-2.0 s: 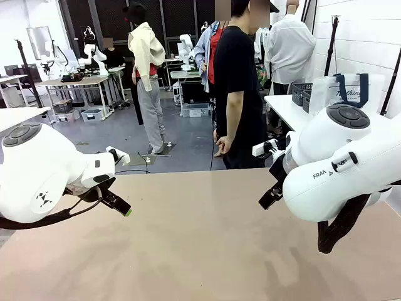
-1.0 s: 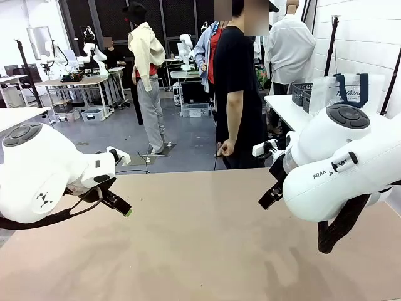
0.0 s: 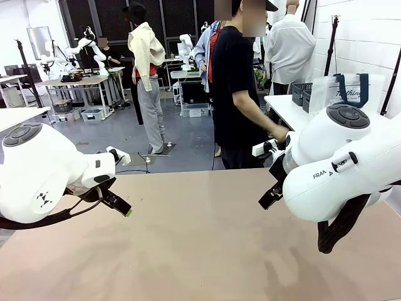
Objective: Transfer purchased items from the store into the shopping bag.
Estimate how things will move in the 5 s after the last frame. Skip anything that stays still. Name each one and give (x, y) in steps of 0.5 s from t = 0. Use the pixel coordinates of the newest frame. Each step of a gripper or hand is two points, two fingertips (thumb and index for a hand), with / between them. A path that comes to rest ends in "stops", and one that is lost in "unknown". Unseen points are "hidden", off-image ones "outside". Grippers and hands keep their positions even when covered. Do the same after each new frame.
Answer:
translucent shopping bag with navy handles: (347, 103) (340, 101) (334, 99) (321, 96) (297, 100) (263, 116) (220, 139) (206, 166) (205, 179) (204, 184) (204, 184)
hand on the left: (292, 132)/(293, 139) (294, 118)/(295, 124) (296, 104)/(296, 109) (288, 93)/(288, 98) (265, 98)/(264, 103) (234, 109)/(234, 116) (204, 123)/(202, 132) (196, 140)/(194, 150) (194, 146)/(190, 157) (190, 151)/(187, 161) (194, 145)/(191, 154)
hand on the right: outside outside outside (280, 109)/(283, 115) (274, 105)/(278, 111) outside (232, 153)/(234, 162) (232, 168)/(231, 177) (232, 178)/(230, 188) (236, 178)/(234, 188) (247, 160)/(251, 167)
robot's left gripper: (129, 214)/(109, 202) (129, 214)/(109, 202) (129, 214)/(109, 202) (129, 214)/(109, 202) (129, 214)/(109, 202) (129, 214)/(109, 202) (129, 214)/(109, 202) (129, 214)/(109, 202) (129, 214)/(109, 202) (129, 214)/(109, 202) (140, 215)/(121, 204)
robot's right gripper: (284, 192)/(263, 207) (284, 192)/(263, 207) (284, 192)/(263, 207) (284, 192)/(263, 207) (284, 192)/(263, 207) (284, 192)/(263, 207) (284, 192)/(263, 207) (284, 192)/(263, 207) (284, 192)/(263, 207) (284, 192)/(263, 207) (275, 193)/(254, 208)

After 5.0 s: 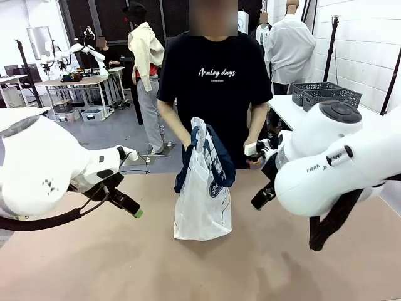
hand on the left: (194, 145)/(191, 154) (193, 161)/(190, 169) (186, 164)/(183, 171) (213, 163)/(210, 170) (240, 161)/(237, 168) (268, 160)/(264, 166) (284, 129)/(279, 137) (303, 102)/(298, 112) (323, 100)/(333, 101) (318, 105)/(330, 107) (315, 103)/(326, 103)
hand on the right: (247, 160)/(251, 167) outside (265, 159)/(271, 166) (268, 145)/(273, 152) (271, 131)/(275, 137) (274, 118)/(277, 122) (292, 102)/(293, 108) (307, 91)/(308, 98) (305, 104)/(308, 110) (305, 105)/(308, 110) (303, 97)/(305, 106)
robot's left gripper: (140, 215)/(121, 204) (136, 186)/(119, 180) (153, 161)/(135, 157) (154, 161)/(135, 157) (169, 148)/(146, 149) (189, 144)/(166, 147) (195, 142)/(171, 146) (200, 136)/(175, 142) (201, 143)/(176, 148) (199, 150)/(174, 155) (199, 150)/(173, 155)
robot's right gripper: (275, 193)/(254, 208) (268, 164)/(246, 177) (256, 123)/(234, 135) (255, 123)/(233, 135) (243, 130)/(218, 137) (236, 123)/(209, 128) (231, 129)/(204, 132) (230, 128)/(203, 129) (231, 129)/(204, 129) (230, 132)/(203, 132) (229, 138)/(203, 138)

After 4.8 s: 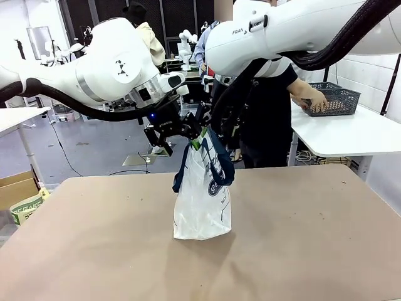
translucent shopping bag with navy handles: (203, 184) (202, 184) (202, 185) (199, 177) (200, 179) (204, 174) (206, 171) (204, 173) stops
dark gray plastic basket: (330, 102) (328, 95) (327, 93) (327, 100) (327, 120) (318, 139) (310, 157) (313, 172) (315, 187) (316, 192) (316, 192)
brown notebook: hidden hidden hidden hidden hidden hidden (298, 161) (300, 175) (301, 188) (301, 193) (301, 193)
black and yellow hand tool: hidden hidden hidden hidden hidden hidden (321, 167) (321, 175) (322, 185) (323, 189) (323, 190)
hand on the left: (316, 104)/(328, 105) (313, 100)/(323, 100) (308, 100)/(318, 100) (305, 107)/(316, 106) (289, 122)/(298, 122) (279, 131)/(283, 137) (271, 139)/(271, 150) (269, 150)/(269, 163) (269, 160)/(268, 176) (237, 144)/(237, 157) (212, 122)/(213, 131)
hand on the right: (304, 103)/(306, 108) (302, 87)/(303, 102) (298, 86)/(301, 100) (298, 88)/(300, 102) (296, 100)/(301, 108) (298, 113)/(301, 122) (298, 124)/(300, 135) (292, 135)/(300, 145) (290, 145)/(300, 156) (289, 152)/(304, 163) (287, 155)/(307, 166)
robot's left gripper: (199, 150)/(173, 155) (197, 150)/(172, 153) (193, 152)/(177, 154) (175, 159)/(172, 160) (160, 162)/(160, 162) (157, 161)/(156, 161) (156, 158)/(155, 158) (157, 159)/(157, 159) (163, 161)/(163, 161) stops
robot's right gripper: (229, 136)/(203, 136) (227, 140)/(201, 141) (218, 147)/(204, 148) (228, 150)/(227, 150) (245, 149)/(245, 149) (251, 147)/(250, 148) (260, 149)/(260, 149) (252, 149)/(251, 149) (248, 150)/(248, 150) stops

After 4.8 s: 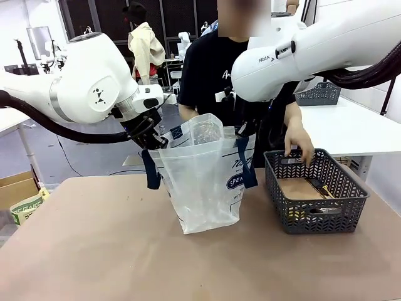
brown notebook: (301, 193) hidden hidden hidden hidden hidden hidden hidden (199, 117) (199, 148) (200, 177)
white marker with blue cap: hidden hidden (308, 194) (308, 194) (308, 194) (305, 189) (303, 186) stops
red and gray pen: hidden hidden (311, 196) (311, 196) (311, 196) (305, 192) (301, 190) stops
hand on the left: (206, 125)/(206, 135) (222, 116)/(224, 124) (239, 106)/(242, 113) (244, 106)/(248, 112) (241, 111)/(245, 118) (232, 103)/(238, 112) (219, 102)/(222, 113) (204, 108)/(201, 120) (190, 114)/(180, 127) (193, 134)/(183, 145) (194, 129)/(186, 137)
hand on the right: (287, 155)/(307, 166) outside outside outside (311, 198)/(329, 202) (308, 197)/(330, 201) outside outside outside outside (231, 96)/(232, 84)

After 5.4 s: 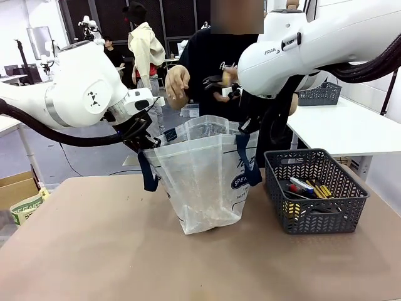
black and yellow hand tool: (218, 82) (205, 131) (201, 187) (206, 212) hidden hidden hidden hidden hidden hidden hidden
white marker with blue cap: (302, 186) (302, 186) (302, 186) (302, 186) (302, 186) (302, 186) hidden hidden hidden (291, 185) (291, 185)
red and gray pen: (298, 190) (298, 190) (298, 190) (298, 190) (298, 190) hidden hidden (292, 176) (245, 128) (205, 95) (196, 121)
yellow and black utility knife: (325, 190) (325, 190) (325, 190) (325, 190) (325, 190) (325, 190) hidden hidden hidden hidden (207, 117)
slim yellow pen: (315, 190) (315, 190) (315, 190) (315, 190) (315, 190) (315, 190) hidden hidden hidden (306, 191) (306, 191)
hand on the left: (187, 87)/(182, 96) (192, 84)/(189, 94) (197, 87)/(197, 99) (222, 105)/(229, 115) (281, 160)/(282, 170) (303, 187)/(302, 199) (299, 189)/(295, 198) (292, 175)/(288, 185) (246, 124)/(246, 137) (208, 88)/(208, 104) (202, 114)/(192, 133)
hand on the right: (216, 95)/(224, 78) (199, 124)/(206, 126) (201, 130)/(206, 140) (231, 76)/(226, 85) (288, 154)/(301, 164) (309, 189)/(329, 196) (308, 195)/(327, 194) (306, 181)/(316, 184) (268, 134)/(269, 138) (233, 99)/(228, 105) (212, 115)/(215, 128)

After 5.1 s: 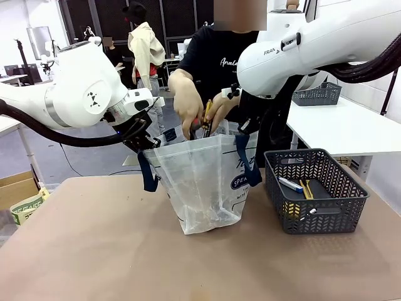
red and gray pen: (194, 127) (192, 175) (195, 221) stops
yellow and black utility knife: (207, 117) (206, 132) hidden hidden hidden hidden hidden hidden hidden hidden hidden
slim yellow pen: (306, 191) (306, 191) (306, 191) (306, 191) (307, 191) (307, 192) (307, 192) hidden (305, 192) (296, 197) (298, 187)
hand on the left: (200, 119)/(189, 139) (199, 137)/(187, 145) (211, 115)/(201, 124) (239, 92)/(234, 104) (269, 120)/(265, 133) (299, 149)/(296, 162) (312, 184)/(313, 197) (308, 195)/(303, 203) (291, 167)/(288, 175) (260, 122)/(260, 131) (234, 89)/(237, 105)
hand on the right: (207, 119)/(212, 132) (212, 104)/(210, 116) (245, 96)/(237, 107) (282, 139)/(289, 145) (284, 157)/(296, 164) (285, 176)/(303, 182) (287, 180)/(304, 187) (297, 180)/(311, 187) (295, 181)/(308, 188) (282, 185)/(301, 196) (288, 176)/(302, 183)

